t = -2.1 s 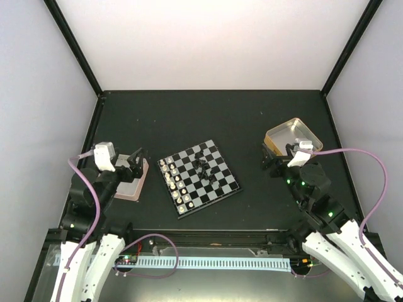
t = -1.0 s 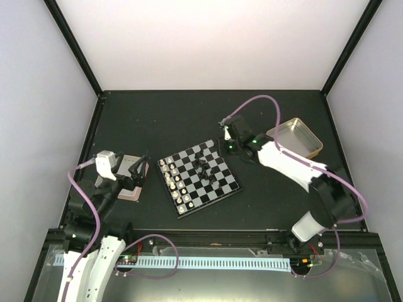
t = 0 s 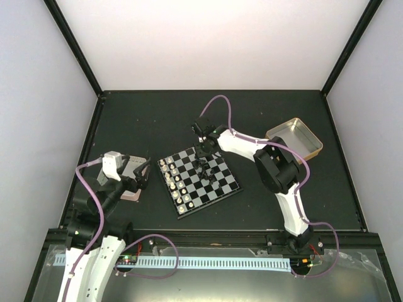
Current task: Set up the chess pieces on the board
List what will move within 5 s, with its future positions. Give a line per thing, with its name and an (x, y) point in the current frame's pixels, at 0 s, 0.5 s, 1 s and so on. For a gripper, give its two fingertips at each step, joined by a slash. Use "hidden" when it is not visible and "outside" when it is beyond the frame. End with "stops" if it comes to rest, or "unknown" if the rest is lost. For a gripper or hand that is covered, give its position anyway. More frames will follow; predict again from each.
right gripper: (197, 155)/(203, 155) (197, 153)/(202, 152) (198, 151)/(203, 150) (209, 158)/(214, 158) (211, 168)/(216, 170) (209, 171)/(214, 172) (209, 170)/(214, 172) (207, 168)/(212, 169) (201, 162)/(206, 161) (202, 161)/(207, 160) (205, 158)/(210, 157)

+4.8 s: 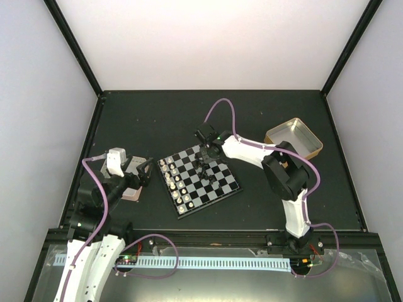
right gripper: (203, 159)/(208, 159) (207, 156)/(212, 155) (209, 158)/(214, 157) (211, 160)/(216, 160) (208, 157)/(213, 156) (200, 155)/(206, 154) (195, 160)/(201, 159) (194, 162)/(200, 160) (195, 160)/(201, 159) (199, 155)/(204, 154) (203, 149)/(208, 149)

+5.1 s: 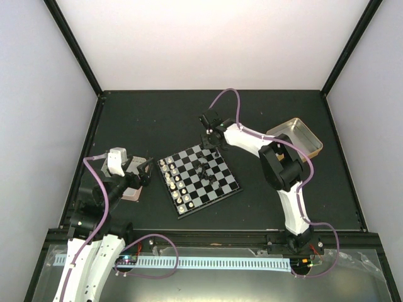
left gripper: (153, 159)/(152, 164) (153, 159)/(152, 164) (153, 159)/(152, 164) (153, 159)/(152, 164) (153, 159)/(152, 164) (153, 159)/(152, 164) (156, 159)/(155, 165) (165, 157)/(164, 164) (173, 161)/(171, 165) stops
right gripper: (204, 148)/(209, 147) (204, 147)/(209, 147) (205, 149)/(210, 148) (205, 153)/(210, 153) (204, 155)/(209, 154) (204, 155)/(209, 155) (207, 154)/(211, 155) (189, 160)/(192, 164) (175, 167)/(178, 172) (173, 166)/(175, 170) (173, 164)/(175, 169)

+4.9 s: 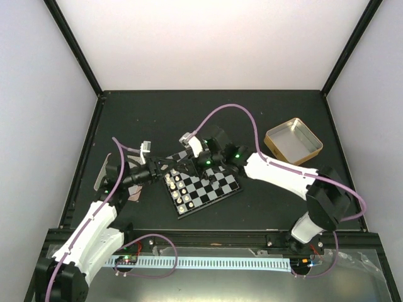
left gripper: (176, 161)/(174, 165) (173, 154)/(173, 159) (171, 147)/(172, 152) (170, 144)/(170, 149) (169, 144)/(171, 151) (166, 152)/(166, 157) (158, 156)/(158, 162) (154, 162)/(153, 167) stops
right gripper: (173, 165)/(175, 170) (173, 157)/(175, 162) (174, 149)/(174, 153) (173, 147)/(173, 151) (173, 148)/(173, 152) (193, 153)/(194, 157) (211, 159)/(215, 163) (218, 164)/(224, 165) (215, 162)/(221, 164) stops

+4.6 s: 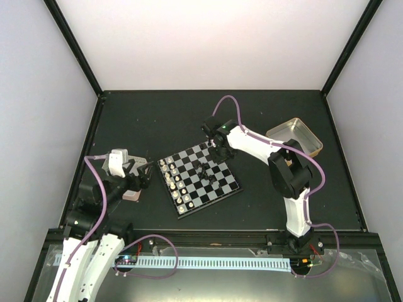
left gripper: (154, 162)/(152, 167) (154, 162)/(153, 167) (157, 162)/(156, 167) (161, 162)/(160, 167) (162, 162)/(161, 167) (167, 162)/(166, 167) (178, 164)/(177, 168) (192, 169)/(191, 172) (195, 167)/(194, 171) (196, 171)/(195, 174) (193, 166)/(192, 170)
right gripper: (214, 161)/(220, 162) (216, 160)/(221, 162) (218, 170)/(223, 173) (216, 187)/(222, 189) (213, 192)/(219, 194) (208, 182)/(212, 187) (198, 166)/(200, 174) (192, 170)/(193, 175) (193, 177)/(193, 181) stops

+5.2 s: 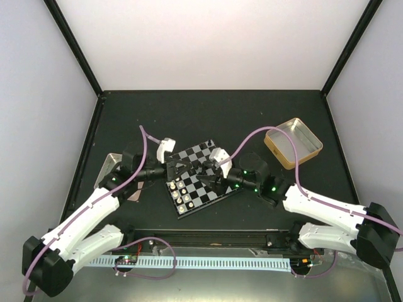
left gripper: (191, 163)/(191, 168) (203, 157)/(199, 165) (208, 156)/(203, 163) (212, 155)/(207, 160) (212, 155)/(207, 160) (211, 153)/(205, 157) (192, 151)/(190, 161) (171, 152)/(171, 164) stops
right gripper: (196, 176)/(198, 180) (221, 158)/(225, 171) (229, 161)/(231, 176) (237, 164)/(237, 180) (237, 164)/(236, 180) (234, 163)/(233, 178) (215, 159)/(215, 172) (195, 170)/(201, 176) stops

